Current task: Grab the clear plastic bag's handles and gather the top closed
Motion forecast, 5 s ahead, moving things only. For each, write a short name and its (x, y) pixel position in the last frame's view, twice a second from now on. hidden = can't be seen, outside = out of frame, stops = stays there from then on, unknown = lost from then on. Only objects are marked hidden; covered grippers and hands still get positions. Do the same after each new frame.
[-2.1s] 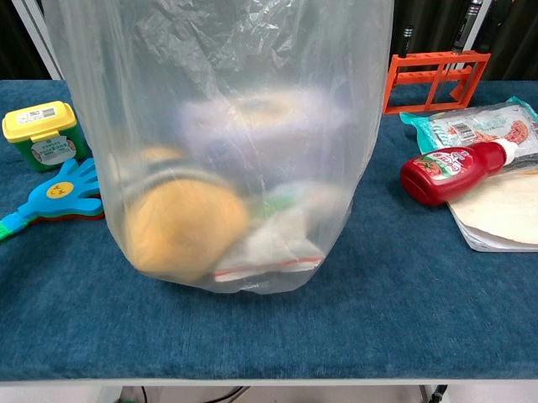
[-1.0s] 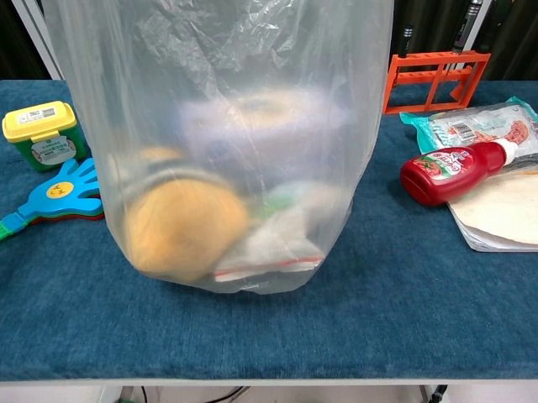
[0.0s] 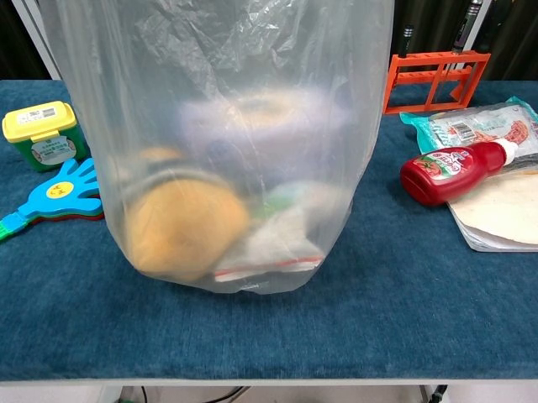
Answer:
clear plastic bag with items: (227, 130) (226, 130) (230, 130) (228, 130) (230, 130) (242, 133) (238, 139) (235, 137) (237, 139) (237, 143) (233, 140)

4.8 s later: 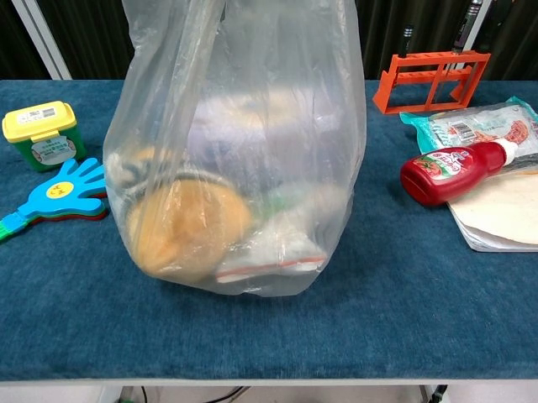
clear plastic bag with items: (237, 143) (228, 137) (229, 128) (229, 128) (229, 127) (228, 130) (231, 130) (233, 129) (240, 121) (244, 119) (251, 117)

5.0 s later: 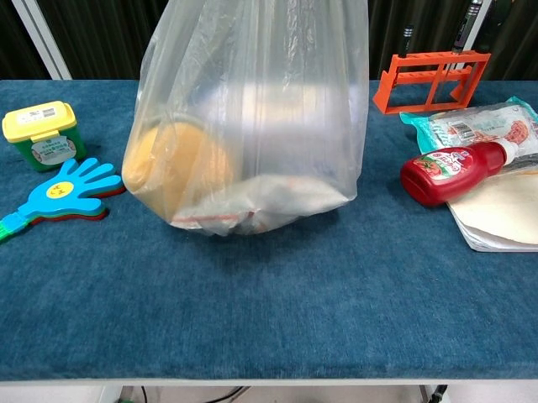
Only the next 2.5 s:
clear plastic bag with items: (251, 117) (258, 114) (255, 117) (255, 123) (250, 111) (216, 95)

